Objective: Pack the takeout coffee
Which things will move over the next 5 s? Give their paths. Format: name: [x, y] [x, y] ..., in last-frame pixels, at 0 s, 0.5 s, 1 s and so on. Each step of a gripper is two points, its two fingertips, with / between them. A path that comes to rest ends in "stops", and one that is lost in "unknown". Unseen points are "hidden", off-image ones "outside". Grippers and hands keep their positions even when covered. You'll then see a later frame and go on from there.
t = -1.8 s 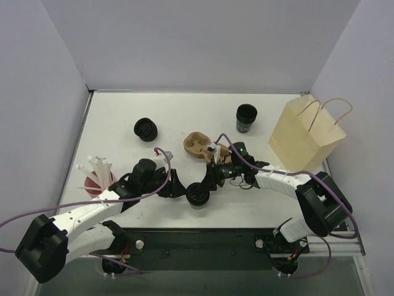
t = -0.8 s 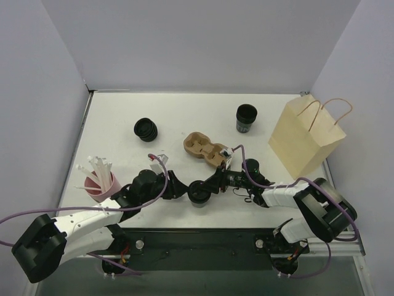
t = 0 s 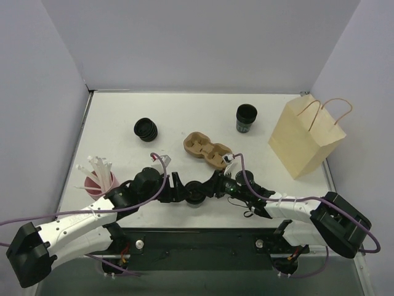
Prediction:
black lidded coffee cup: [195, 194] [194, 194] [199, 191] [201, 188] [203, 188] [204, 187] [205, 184] [207, 181] stops
left gripper: [189, 198]/[189, 187] [189, 199]/[189, 188] [192, 196]/[192, 186] [193, 190]/[193, 181] [195, 188]/[195, 179] [197, 187]/[197, 179] [199, 185]/[198, 177] [201, 183]/[201, 175] stops
right gripper: [201, 186]/[203, 194] [200, 187]/[203, 195] [206, 187]/[207, 195] [212, 183]/[214, 187] [214, 182]/[216, 187] [215, 182]/[217, 187] [216, 181]/[218, 185] [219, 176]/[221, 180] stops

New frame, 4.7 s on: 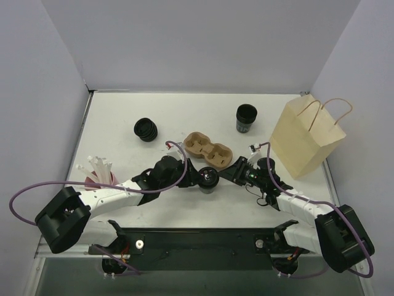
black lidded coffee cup: [208, 180] [209, 179] [211, 177] [212, 175] stops
left gripper: [204, 181]/[203, 173] [204, 181]/[203, 172] [206, 178]/[205, 170] [207, 176]/[207, 168] [208, 175]/[207, 167] [208, 175]/[207, 167] [209, 174]/[209, 166] [210, 173]/[211, 165] stops
right gripper: [218, 173]/[220, 177] [220, 173]/[221, 177] [221, 170]/[224, 174] [223, 167]/[226, 171] [223, 166]/[225, 171] [223, 166]/[225, 171] [223, 169]/[225, 174] [223, 176]/[225, 181] stops

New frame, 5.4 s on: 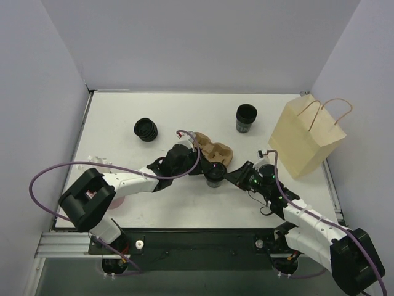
black lidded coffee cup: [215, 175] [220, 175] [222, 176] stops
left gripper: [211, 172]/[212, 164] [216, 173]/[217, 164] [218, 173]/[219, 165] [219, 173]/[220, 165] [220, 173]/[222, 165] [220, 173]/[222, 165] [219, 174]/[220, 166] [220, 175]/[222, 166] [221, 175]/[223, 166] [220, 176]/[222, 167] [210, 181]/[210, 172]
right gripper: [223, 175]/[226, 179] [228, 177]/[231, 182] [233, 173]/[236, 178] [233, 173]/[236, 177] [236, 173]/[238, 177] [236, 173]/[238, 178] [234, 174]/[236, 180] [236, 175]/[238, 180] [235, 171]/[237, 176] [234, 169]/[237, 174] [232, 169]/[238, 179]

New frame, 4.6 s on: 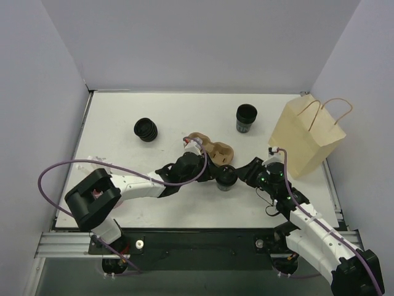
black lidded coffee cup: [226, 178] [223, 178] [220, 176] [220, 177] [221, 180] [223, 186] [224, 188] [224, 190] [224, 190] [225, 189] [229, 192]
left gripper: [219, 177]/[220, 168] [204, 180]/[205, 172] [184, 182]/[187, 176] [168, 195]/[172, 187] [167, 197]/[172, 188] [165, 197]/[170, 187] [163, 197]/[169, 186] [161, 197]/[168, 185] [159, 199]/[167, 186] [158, 200]/[166, 188] [157, 203]/[166, 190]
right gripper: [234, 170]/[237, 175] [232, 169]/[238, 178] [227, 167]/[231, 178] [209, 170]/[212, 184] [208, 174]/[216, 183] [210, 178]/[219, 183] [208, 182]/[219, 184] [207, 185]/[219, 186] [204, 186]/[218, 188] [202, 188]/[217, 190] [212, 191]/[221, 194]

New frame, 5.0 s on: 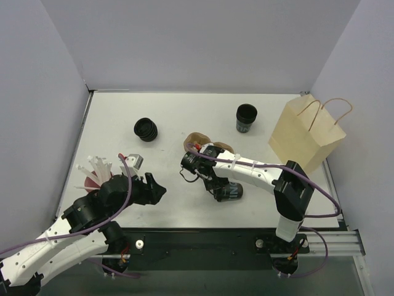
black lidded coffee cup: [228, 192] [233, 192] [231, 179] [252, 171] [254, 164] [254, 154] [252, 151] stops
left gripper: [157, 203]/[166, 190] [156, 203]/[166, 189] [156, 203]/[166, 189] [158, 203]/[167, 191] [158, 203]/[167, 191] [158, 204]/[167, 191] [158, 205]/[167, 191] [159, 207]/[171, 193] [161, 210]/[176, 195] [157, 211]/[173, 195] [155, 212]/[172, 195]
right gripper: [212, 191]/[220, 194] [218, 192]/[224, 201] [220, 174]/[227, 187] [257, 169]/[257, 178] [258, 160]/[262, 166] [260, 151]/[263, 157] [260, 148]/[264, 155] [266, 142]/[271, 152] [285, 124]/[293, 134] [299, 126]/[312, 128] [303, 128]/[316, 129]

